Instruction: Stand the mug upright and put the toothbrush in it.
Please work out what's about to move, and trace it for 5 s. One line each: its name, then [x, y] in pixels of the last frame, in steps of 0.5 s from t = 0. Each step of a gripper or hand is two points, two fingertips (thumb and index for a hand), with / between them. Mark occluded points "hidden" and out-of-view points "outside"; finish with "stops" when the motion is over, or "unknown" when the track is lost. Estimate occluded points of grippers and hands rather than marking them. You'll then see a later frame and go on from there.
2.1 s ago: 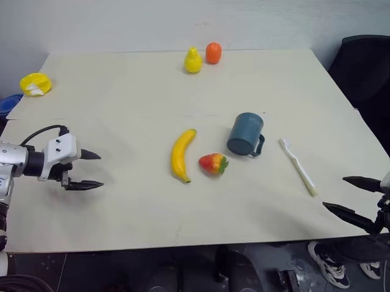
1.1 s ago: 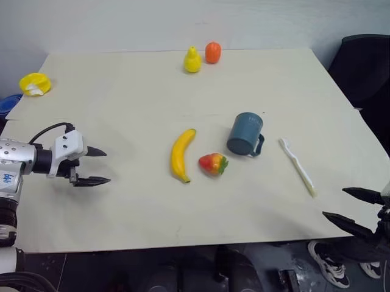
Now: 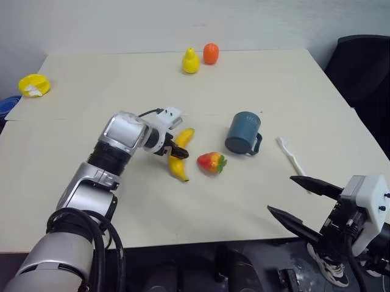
yellow banana: [179, 154] [158, 148] [103, 141] [74, 143] [72, 145] [75, 144] [78, 143] [76, 144] [73, 145] [65, 149] [65, 149]
red strawberry: [211, 163] [208, 161] [212, 162] [217, 162] [214, 161] [219, 161] [221, 159] [213, 153] [198, 133] [130, 113] [68, 123]
blue mug: [243, 133] [238, 131] [244, 132] [250, 134] [246, 133] [250, 133] [253, 133] [251, 133] [249, 132] [242, 131] [242, 131]
white toothbrush: [295, 165] [290, 163] [294, 165] [300, 168] [297, 166] [302, 167] [305, 168] [302, 167] [300, 166] [293, 162] [293, 163]
left gripper: [169, 146]/[188, 155] [157, 141]/[169, 144] [98, 115]/[115, 120] [95, 105]/[111, 116] [212, 139]/[198, 165] [220, 152]/[210, 174] [219, 152]/[213, 167] [206, 149]/[204, 158] [192, 128]/[189, 151] [123, 109]/[133, 131] [65, 119]/[84, 132]
right gripper: [289, 177]/[267, 206] [282, 173]/[260, 204] [269, 172]/[251, 205] [263, 171]/[248, 205] [273, 172]/[253, 206] [282, 172]/[260, 202] [280, 170]/[257, 201] [275, 168]/[253, 200] [270, 168]/[249, 200] [261, 163]/[243, 197] [252, 160]/[240, 194]

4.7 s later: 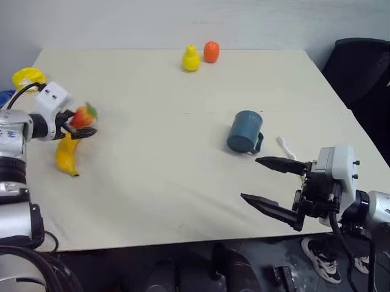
yellow banana: [69, 148] [63, 150] [63, 150] [60, 153] [56, 157] [53, 159] [47, 160] [40, 163] [36, 165] [35, 165] [41, 161]
red strawberry: [84, 117] [58, 128] [57, 129] [56, 130] hidden hidden hidden hidden hidden [26, 149] hidden
blue mug: [245, 132] [241, 131] [241, 131] [236, 130] [230, 129] [228, 128] [220, 125] [200, 117] [174, 130] [164, 147] [166, 152]
white toothbrush: [296, 164] [291, 162] [291, 162] [287, 160] [282, 158] [281, 157] [275, 154] [270, 152] [268, 152] [268, 153] [271, 154]
left gripper: [76, 114]/[97, 131] [58, 122]/[76, 133] [91, 104]/[110, 120] [143, 109]/[152, 135] [183, 125]/[179, 159] [184, 123]/[182, 156] [180, 118]/[180, 149] [147, 114]/[155, 138] [122, 118]/[132, 140] [118, 119]/[127, 140] [136, 117]/[144, 139]
right gripper: [255, 159]/[241, 194] [250, 160]/[239, 195] [255, 158]/[242, 190] [270, 146]/[256, 163] [266, 131]/[257, 135] [242, 128]/[240, 136] [236, 126]/[234, 131] [222, 114]/[219, 117] [197, 121]/[193, 124] [194, 134]/[186, 143] [242, 141]/[221, 154]
human hand: outside outside outside outside outside [373, 225]/[379, 230] [370, 220]/[376, 225] [366, 216]/[372, 221] [364, 214]/[369, 219] [364, 215]/[369, 220] [368, 219]/[373, 223]

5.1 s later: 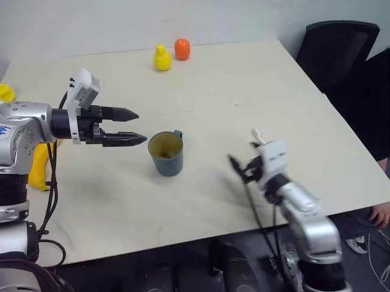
yellow banana: [42, 161] [42, 161] [42, 161] [38, 162] [34, 164] [29, 166] [32, 165] [29, 166] [30, 166] [39, 160] [48, 155]
red strawberry: hidden hidden hidden hidden [23, 148] [21, 149] [23, 148] [20, 149] [21, 148] [30, 143] [39, 138]
white toothbrush: [272, 154] [272, 154] [272, 154] [230, 123] [179, 86] [144, 85] [137, 124] [114, 169] [106, 179] [111, 177] [117, 174]
left gripper: [140, 117]/[147, 139] [164, 125]/[165, 153] [189, 133]/[183, 168] [155, 126]/[155, 156] [113, 119]/[120, 143] [93, 117]/[103, 140] [97, 112]/[107, 136] [102, 109]/[111, 133] [112, 110]/[120, 134] [115, 124]/[128, 141] [115, 146]/[134, 155]
right gripper: [251, 143]/[229, 156] [263, 143]/[242, 155] [275, 144]/[255, 155] [232, 117]/[219, 122] [181, 82]/[171, 84] [147, 83]/[137, 85] [140, 119]/[131, 124] [155, 120]/[135, 131] [143, 56]/[111, 68] [178, 75]/[153, 99] [214, 123]/[200, 156]
human hand: [369, 220]/[374, 224] [371, 219]/[375, 224] [373, 218]/[377, 223] [369, 218]/[373, 223] [366, 216]/[371, 222] [363, 214]/[368, 220] [363, 217]/[369, 222] [361, 215]/[367, 220] [362, 216]/[367, 221] [367, 222]/[373, 228] [372, 228]/[378, 234]

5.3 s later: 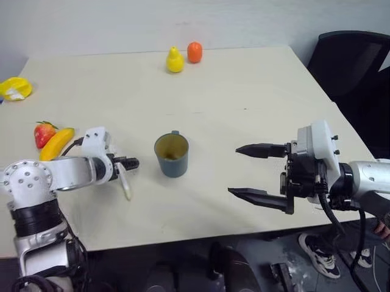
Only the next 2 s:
white toothbrush: [121, 173] [124, 172] [137, 124] [166, 72] [187, 108]
left gripper: [116, 159]/[138, 163] [122, 158]/[139, 161] [137, 112]/[145, 114] [168, 62]/[171, 65] [188, 103]/[193, 108]
right gripper: [235, 151]/[228, 189] [241, 150]/[229, 187] [248, 148]/[232, 184] [255, 146]/[236, 180] [259, 145]/[238, 177]

